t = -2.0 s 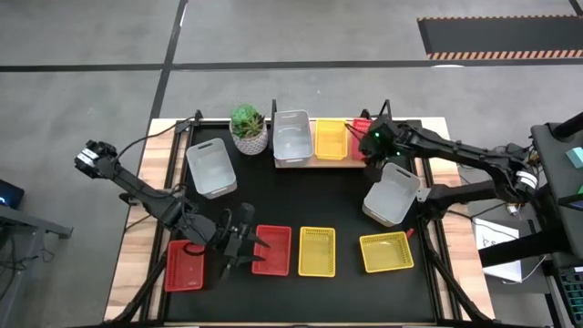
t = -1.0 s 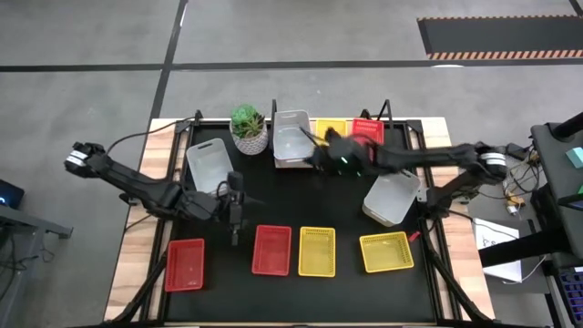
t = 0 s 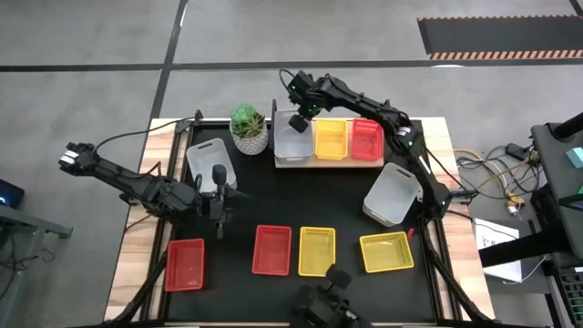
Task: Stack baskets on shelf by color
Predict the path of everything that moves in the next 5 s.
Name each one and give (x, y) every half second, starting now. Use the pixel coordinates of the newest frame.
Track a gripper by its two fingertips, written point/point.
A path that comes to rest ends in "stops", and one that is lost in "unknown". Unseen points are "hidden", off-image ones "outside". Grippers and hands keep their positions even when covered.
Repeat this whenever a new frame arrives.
left gripper: (251, 196)/(234, 219) (251, 196)/(234, 219) (253, 196)/(236, 219) (257, 200)/(243, 221) (265, 210)/(258, 227) (270, 215)/(267, 230) (270, 214)/(267, 229) (270, 214)/(267, 228) (271, 213)/(267, 228) (268, 212)/(260, 227) (263, 209)/(248, 226)
right gripper: (293, 124)/(302, 131) (293, 122)/(302, 129) (296, 171)/(302, 183) (303, 206)/(305, 222) (316, 220)/(315, 240) (326, 241)/(322, 263) (324, 253)/(318, 268) (324, 257)/(316, 267) (324, 257)/(317, 266) (322, 259)/(315, 266) (318, 260)/(313, 265)

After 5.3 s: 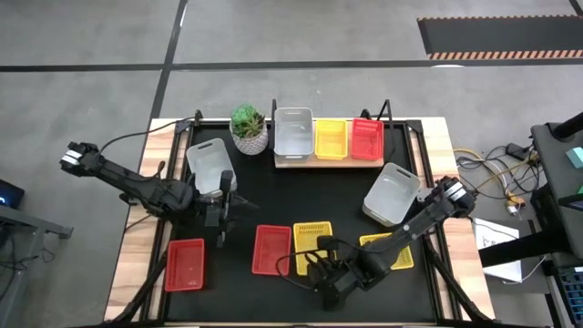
yellow plastic basket: (314, 248) (317, 198) (319, 148) (325, 128) (332, 130) (332, 132) (332, 134) stops
left gripper: (260, 208)/(241, 225) (259, 207)/(241, 225) (258, 207)/(240, 224) (258, 207)/(240, 224) (258, 207)/(240, 224) (258, 207)/(241, 224) (259, 208)/(243, 224) (260, 209)/(245, 225) (265, 212)/(257, 227) (244, 202)/(239, 215) (228, 200)/(223, 211)
right gripper: (315, 261)/(312, 264) (317, 211)/(314, 215) (320, 162)/(317, 166) (325, 143)/(323, 146) (332, 143)/(329, 147) (332, 146)/(329, 149) (332, 146)/(329, 153) (332, 147)/(330, 158) (324, 172)/(326, 185) (331, 198)/(335, 211) (332, 200)/(342, 213)

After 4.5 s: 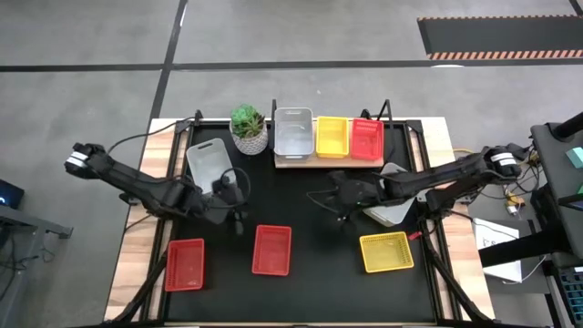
grey plastic basket: (211, 168) (211, 168) (211, 168) (211, 168) (211, 168) (211, 168) (211, 168) (219, 172) (246, 179) (279, 186) (303, 203)
left gripper: (244, 202)/(239, 215) (228, 200)/(223, 211) (217, 195)/(213, 206) (219, 190)/(219, 202) (218, 190)/(219, 201) (216, 190)/(218, 199) (218, 193)/(218, 197) (222, 196)/(222, 201) (238, 204)/(238, 209) (268, 211)/(267, 215) (288, 225)/(286, 229)
right gripper: (331, 198)/(335, 211) (332, 200)/(342, 213) (334, 207)/(350, 217) (330, 210)/(343, 217) (330, 213)/(343, 219) (330, 213)/(343, 219) (328, 214)/(343, 219) (328, 214)/(343, 219) (329, 214)/(344, 219) (332, 213)/(346, 219) (340, 213)/(351, 219)

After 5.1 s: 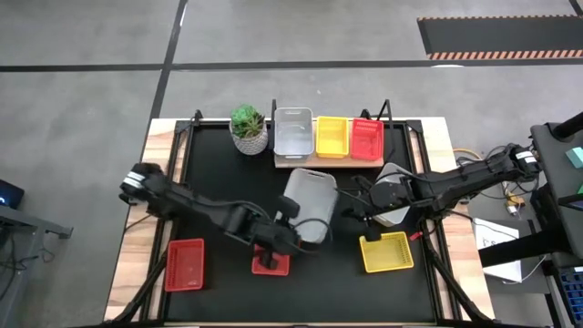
grey plastic basket: (306, 205) (313, 222) (312, 223) (312, 224) (311, 223) (309, 223) (310, 222) (311, 218) (311, 217) stops
red plastic basket: (271, 250) (283, 250) (283, 250) (274, 255) (269, 258) stops
left gripper: (291, 227)/(289, 231) (297, 239)/(295, 243) (296, 239)/(294, 243) (295, 238)/(294, 242) (294, 237)/(292, 241) (292, 238)/(290, 242) (292, 235)/(290, 241) (286, 224)/(285, 235) (281, 219)/(281, 231) (282, 217)/(281, 226) (283, 207)/(280, 215)
right gripper: (341, 213)/(352, 220) (342, 218)/(354, 224) (343, 220)/(354, 225) (342, 221)/(354, 225) (342, 221)/(354, 225) (342, 221)/(354, 225) (342, 221)/(354, 225) (345, 209)/(355, 218) (348, 193)/(353, 207) (346, 195)/(349, 210) (340, 208)/(345, 224)

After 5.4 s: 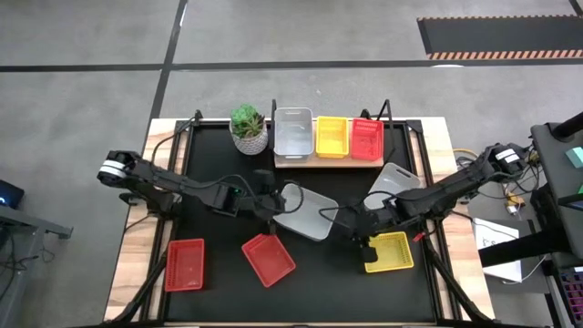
grey plastic basket: (305, 212) (311, 209) (317, 206) (317, 208) (308, 198) (303, 158) (299, 119) (294, 126) (294, 125) (295, 129) (295, 134)
left gripper: (283, 200)/(280, 205) (280, 203)/(272, 212) (278, 207)/(264, 219) (268, 202)/(251, 217) (254, 189)/(236, 206) (250, 187)/(231, 204) stops
right gripper: (335, 220)/(342, 236) (332, 223)/(337, 235) (328, 227)/(332, 233) (323, 231)/(326, 235) (315, 219)/(318, 223) (306, 181)/(309, 185) (294, 143)/(297, 148) (291, 149)/(294, 154) (291, 149)/(293, 153) (291, 152)/(293, 156) (291, 155)/(293, 159)

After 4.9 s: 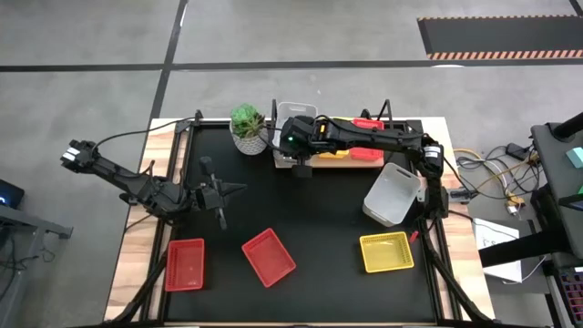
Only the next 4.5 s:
right gripper: (291, 154)/(293, 159) (291, 157)/(294, 161) (291, 158)/(297, 165) (288, 162)/(294, 169) (285, 164)/(293, 171) (289, 174)/(296, 182) (291, 222)/(298, 241) (273, 237)/(281, 261) (269, 244)/(275, 257) (266, 242)/(271, 249)

